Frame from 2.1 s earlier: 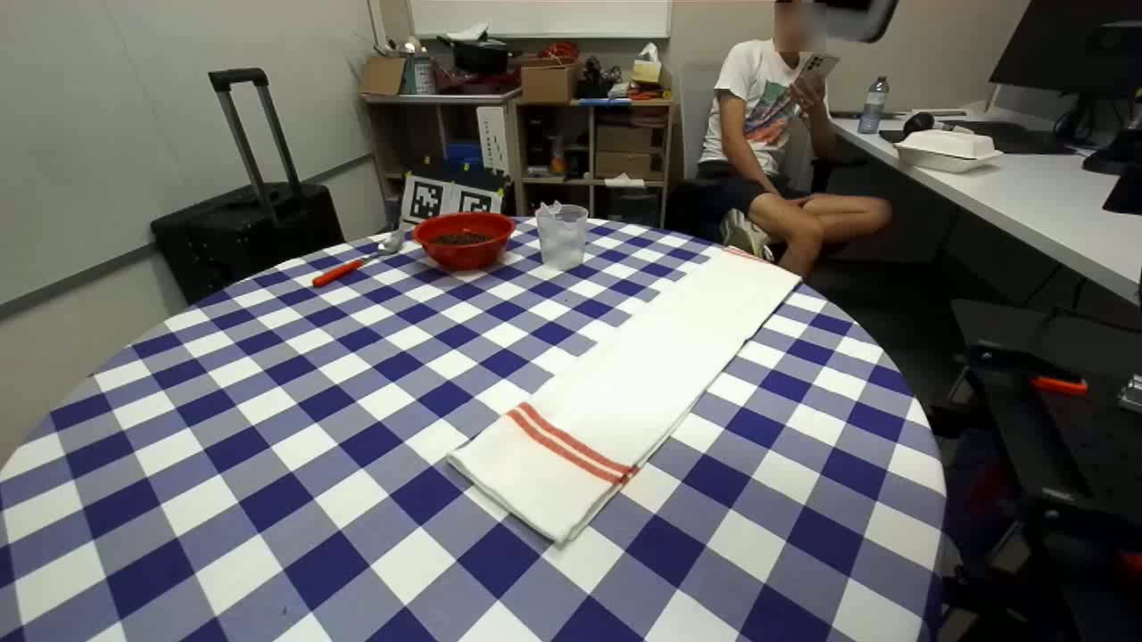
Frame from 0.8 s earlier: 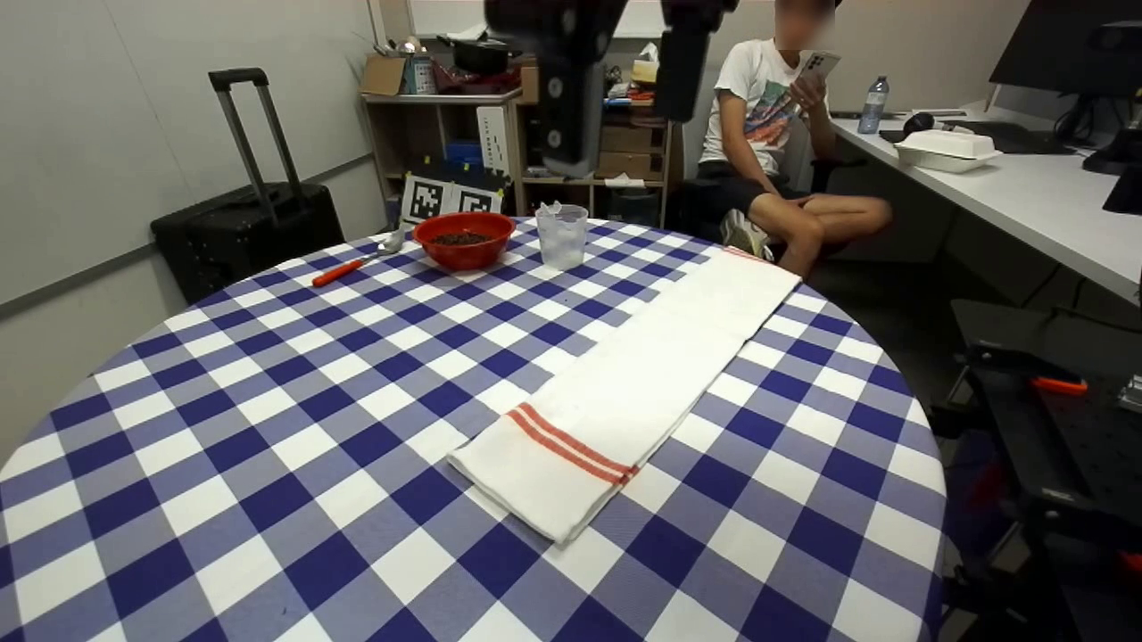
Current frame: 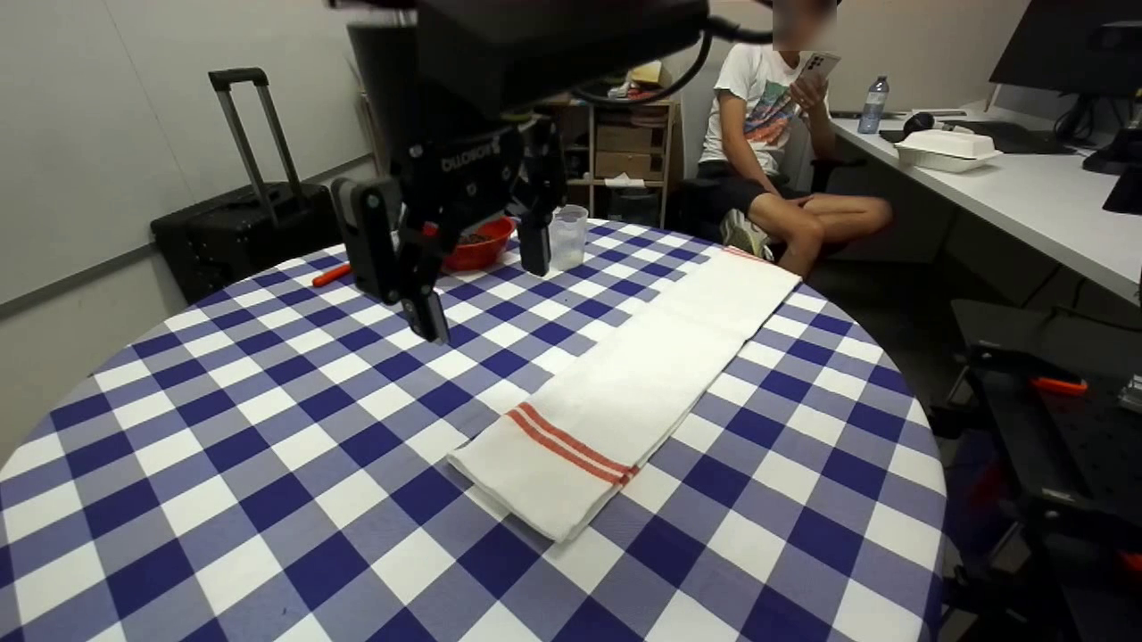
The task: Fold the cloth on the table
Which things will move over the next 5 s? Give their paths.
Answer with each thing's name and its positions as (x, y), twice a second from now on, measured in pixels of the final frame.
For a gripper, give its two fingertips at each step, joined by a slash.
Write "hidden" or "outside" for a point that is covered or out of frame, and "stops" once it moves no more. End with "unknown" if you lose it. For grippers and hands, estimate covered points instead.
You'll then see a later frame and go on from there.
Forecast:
white cloth with red stripes: (630, 385) (630, 385) (630, 385) (630, 385) (630, 385) (627, 388) (547, 413) (378, 383) (362, 304) (506, 212) (621, 178)
gripper: (531, 272)/(439, 335) (497, 341)/(412, 411) (498, 380)/(423, 452) (493, 393)/(421, 465) (512, 413)/(457, 468) (487, 434)/(472, 449) (376, 445)/(365, 453) (150, 264)/(128, 271) (82, 20)/(56, 22) outside outside

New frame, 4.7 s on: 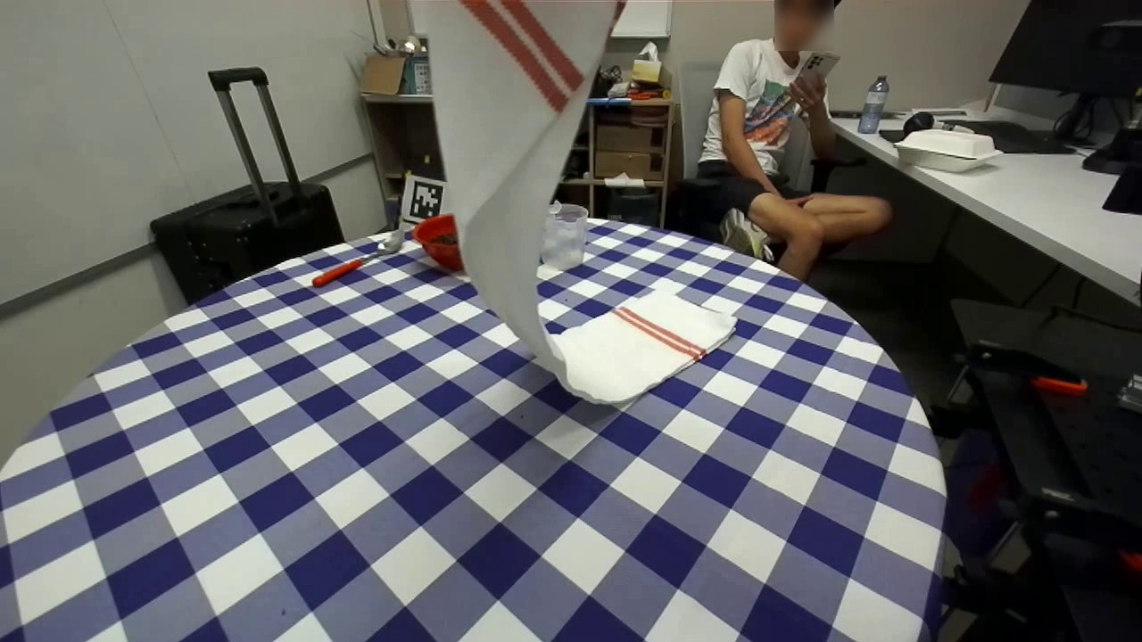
white cloth with red stripes: (553, 182) (655, 176) (744, 171) (739, 173) (730, 177) (683, 224) (638, 280) (638, 300) (689, 268) (704, 261) (694, 281)
gripper: outside outside outside outside outside (616, 80)/(616, 87) (575, 186)/(574, 192) (604, 217)/(603, 223) (706, 173)/(706, 179) (732, 138)/(733, 145) (704, 201)/(706, 208)

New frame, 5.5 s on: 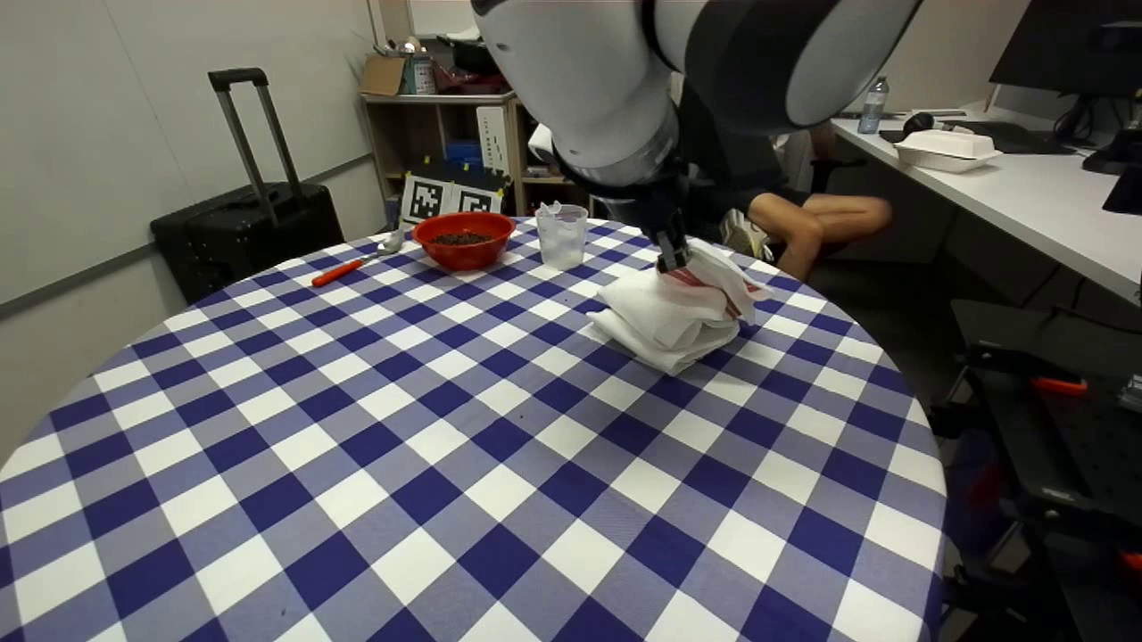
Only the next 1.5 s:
gripper: (676, 252)/(678, 258) (616, 301)/(615, 307) (616, 302)/(615, 307) (634, 299)/(632, 315)

